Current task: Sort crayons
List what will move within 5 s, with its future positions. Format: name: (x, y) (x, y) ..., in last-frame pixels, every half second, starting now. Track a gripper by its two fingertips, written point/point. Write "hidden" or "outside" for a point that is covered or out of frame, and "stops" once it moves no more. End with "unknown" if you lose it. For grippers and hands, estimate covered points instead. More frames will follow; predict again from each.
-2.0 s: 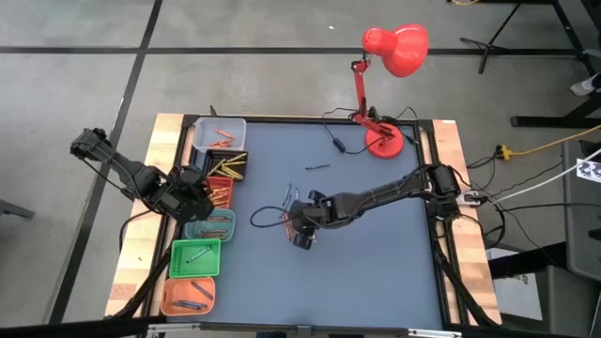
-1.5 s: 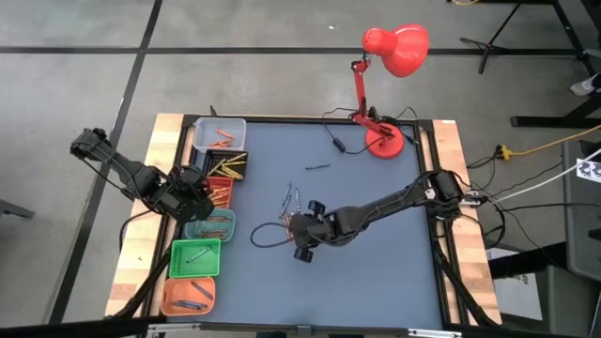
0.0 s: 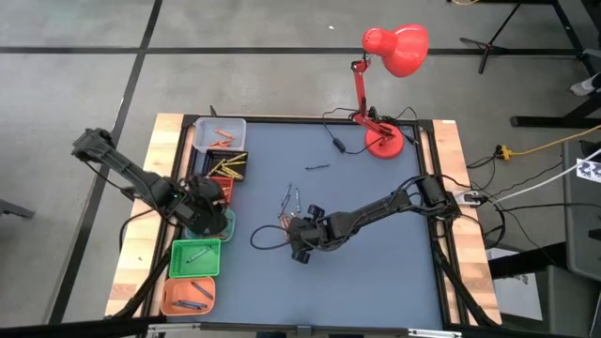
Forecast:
brown crayon: (285, 227) (281, 236) (270, 255) (261, 273) (258, 279) (256, 275) (253, 269) (226, 231) (218, 233) stops
brown crayon: (287, 228) (285, 233) (278, 242) (271, 252) stops
robot's left gripper: (227, 199)/(230, 204) (234, 209)/(237, 214) (251, 224)/(252, 230) (257, 275)/(255, 281) (256, 275)/(255, 280) (255, 277)/(255, 277) (252, 270)/(252, 271) (226, 232)/(226, 232) (212, 224)/(212, 224) stops

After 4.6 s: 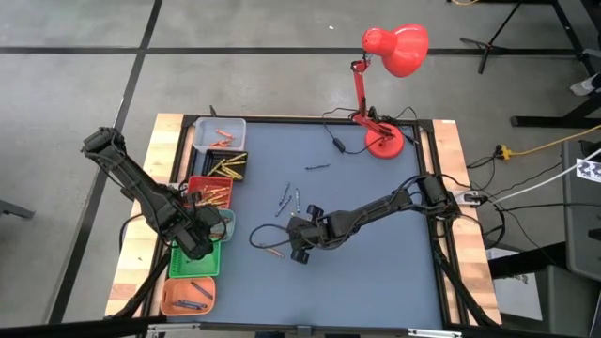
brown crayon: hidden hidden hidden (276, 237) (276, 227) (275, 219) (275, 219) (275, 220) (275, 220) (269, 220) (256, 222)
robot's left gripper: (212, 221)/(213, 226) (212, 221)/(213, 226) (213, 220)/(214, 225) (218, 224)/(220, 229) (221, 229)/(222, 235) stops
robot's right gripper: (296, 235)/(296, 235) (295, 237)/(296, 234) (295, 235)/(296, 233) (283, 235)/(283, 235) (268, 225)/(268, 225) (271, 218)/(271, 214) (270, 221)/(270, 215) (273, 219)/(273, 214) (273, 217)/(273, 216) (269, 220)/(269, 219) (253, 225)/(253, 224)

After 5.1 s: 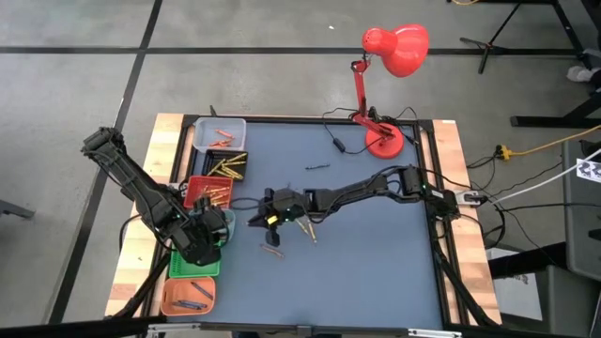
brown crayon: (254, 223) (243, 215) (234, 208) (244, 215) (246, 225) (240, 230) (235, 231) (231, 232) (226, 223) (221, 221) (218, 221)
robot's left gripper: (226, 229)/(227, 235) (232, 231)/(233, 237) (242, 241)/(242, 247) (244, 232)/(245, 238) (239, 224)/(240, 231) (236, 227)/(238, 234) (235, 227)/(236, 233) (235, 229)/(235, 230) (222, 225)/(222, 226) (211, 225)/(211, 225) (210, 223)/(212, 226)
robot's right gripper: (250, 224)/(250, 223) (241, 215)/(241, 214) (230, 205)/(230, 204) (241, 213)/(241, 212) (247, 227)/(247, 227) (242, 230)/(242, 229) (241, 229)/(240, 228) (241, 229)/(240, 228) (248, 220)/(248, 213) (269, 191)/(271, 185) (290, 179)/(290, 172)

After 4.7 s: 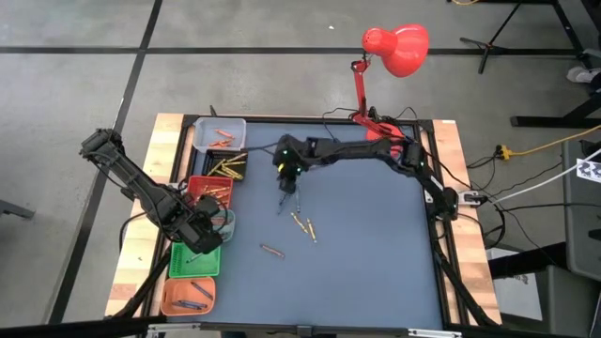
dark blue crayon: (317, 167) (317, 167) (317, 167) (317, 167) (317, 166) (313, 168) (309, 170) (305, 172) (278, 202) (254, 217) (250, 219)
robot's left gripper: (210, 225)/(211, 226) (210, 222)/(213, 226) (211, 222)/(214, 226) (211, 222)/(214, 226) (213, 219)/(216, 224) (213, 219)/(216, 224) (227, 210)/(230, 215) (236, 213)/(238, 218) (241, 217)/(243, 222) (245, 220)/(247, 225) (246, 216)/(248, 221)
robot's right gripper: (277, 180)/(279, 173) (290, 178)/(291, 172) (308, 179)/(307, 172) (317, 167)/(316, 159) (321, 166)/(320, 159) (323, 168)/(322, 163) (322, 168)/(322, 167) (312, 175)/(311, 174) (287, 203)/(287, 202) (262, 214)/(262, 212) (254, 219)/(254, 218)

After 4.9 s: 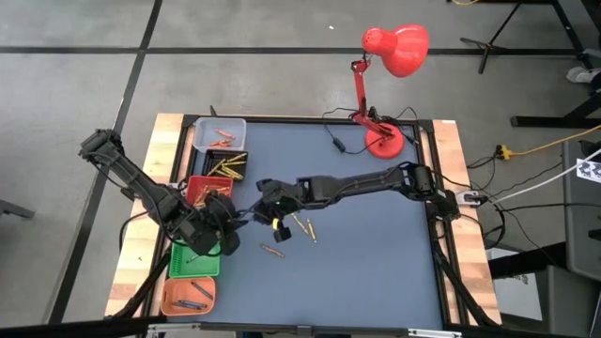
dark blue crayon: (251, 219) (249, 219) (248, 220) (246, 221) (229, 241) (211, 262) (195, 285) stops
robot's left gripper: (246, 217)/(248, 222) (245, 218)/(247, 223) (244, 218)/(246, 223) (245, 220)/(245, 220) (243, 227)/(243, 227) (204, 273)/(204, 274) (178, 287)/(180, 288) (212, 264)/(215, 268) (251, 222)/(254, 227) (277, 213)/(281, 218) (283, 210)/(286, 215)
robot's right gripper: (256, 218)/(255, 217) (254, 220)/(254, 219) (254, 220)/(254, 219) (254, 220)/(254, 219) (257, 224)/(255, 215) (281, 228)/(279, 218) (282, 228)/(279, 218) (291, 228)/(289, 218) (308, 228)/(306, 217) (335, 218)/(334, 207) (347, 218)/(348, 208)

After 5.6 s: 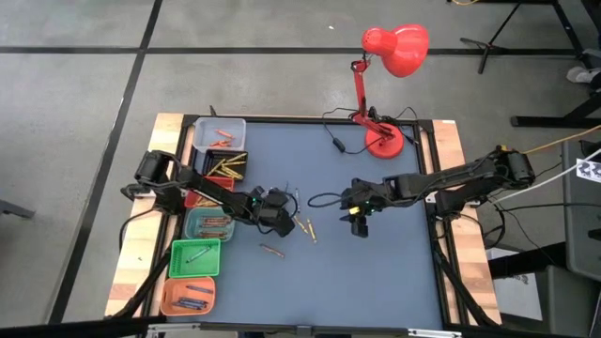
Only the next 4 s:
light blue crayon: (298, 200) (300, 200) (314, 200) (323, 201) (316, 201) stops
robot's left gripper: (281, 207)/(285, 211) (281, 210)/(283, 212) (282, 214)/(282, 214) (270, 250)/(270, 250) (231, 297)/(231, 297) (193, 320)/(193, 321) (186, 311)/(186, 312) (188, 305)/(189, 305) (190, 301)/(193, 304)

